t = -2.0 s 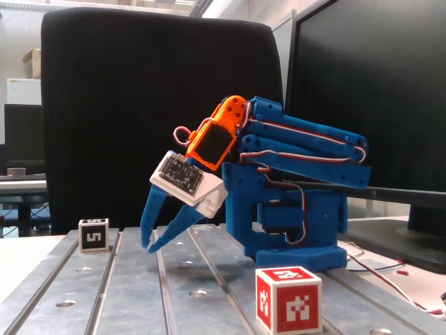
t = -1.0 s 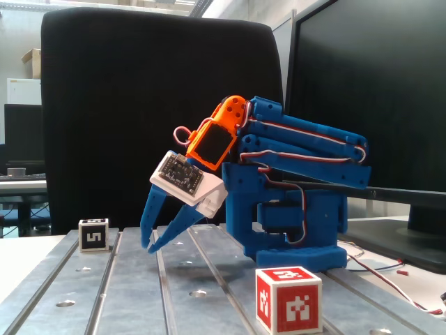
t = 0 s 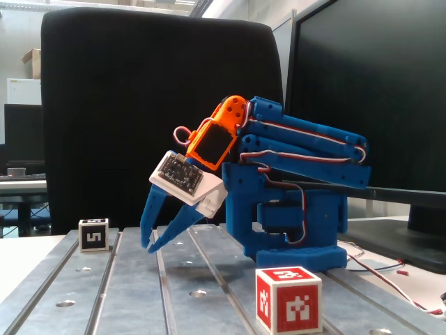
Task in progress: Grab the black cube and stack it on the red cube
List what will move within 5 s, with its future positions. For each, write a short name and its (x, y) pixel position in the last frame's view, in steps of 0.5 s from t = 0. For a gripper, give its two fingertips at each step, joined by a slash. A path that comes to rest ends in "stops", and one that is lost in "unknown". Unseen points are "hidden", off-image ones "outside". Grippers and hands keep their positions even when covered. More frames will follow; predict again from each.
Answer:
gripper: (136, 244)/(136, 244) (136, 244)/(136, 244) (136, 244)/(136, 244) (136, 244)/(136, 244) (129, 237)/(129, 237) (128, 216)/(128, 216) (112, 200)/(112, 200) (87, 207)/(87, 207) (74, 197)/(74, 197) (84, 199)/(84, 199) (92, 206)/(92, 205)

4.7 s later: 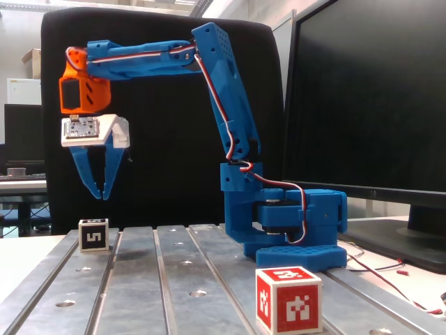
black cube with white markings: (94, 235) (94, 235) (94, 235) (94, 235) (94, 235) (94, 235) (94, 235) (95, 235) (97, 234) (81, 217) (44, 211)
gripper: (91, 204)/(91, 204) (96, 211)/(96, 208) (101, 216)/(100, 212) (100, 223)/(100, 219) (98, 234)/(98, 229) (102, 245)/(101, 238) (102, 248)/(101, 241) (102, 248)/(101, 243) (102, 248)/(101, 243) (86, 232)/(85, 227) (56, 225)/(49, 221)

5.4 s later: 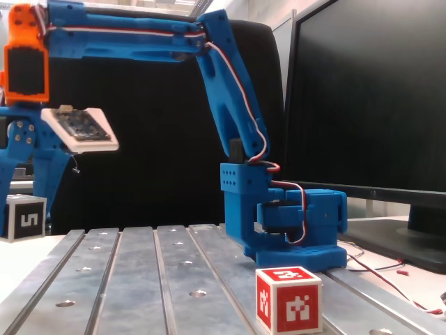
black cube with white markings: (19, 218) (52, 231) (129, 239) (190, 237) (222, 234) (246, 236) (270, 237) (281, 239) (282, 242) (288, 244) (290, 249)
gripper: (37, 237)/(19, 232) (62, 247)/(30, 246) (105, 256)/(60, 258) (152, 259)/(106, 263) (195, 244)/(151, 246) (217, 253)/(171, 254) (223, 258)/(177, 258) (227, 259)/(181, 258) (226, 265)/(181, 263) (230, 266)/(184, 264) (232, 273)/(186, 271)

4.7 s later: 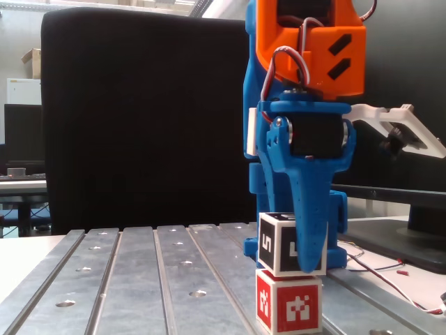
gripper: (232, 268)/(185, 266) (232, 273)/(186, 271) (232, 273)/(187, 271) (234, 271)/(158, 268) (236, 252)/(148, 249) (226, 204)/(143, 204) (179, 189)/(128, 189) (95, 185)/(82, 182) (68, 208)/(68, 207) (61, 209)/(62, 208) (82, 206)/(83, 206)

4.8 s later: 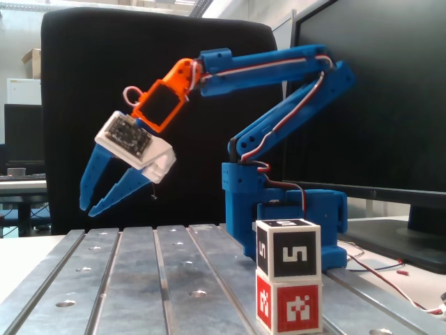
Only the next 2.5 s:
gripper: (74, 206)/(74, 206) (87, 203)/(87, 203) (92, 208)/(92, 208) (104, 217)/(104, 217) (134, 244)/(135, 243) (137, 245)/(137, 244)

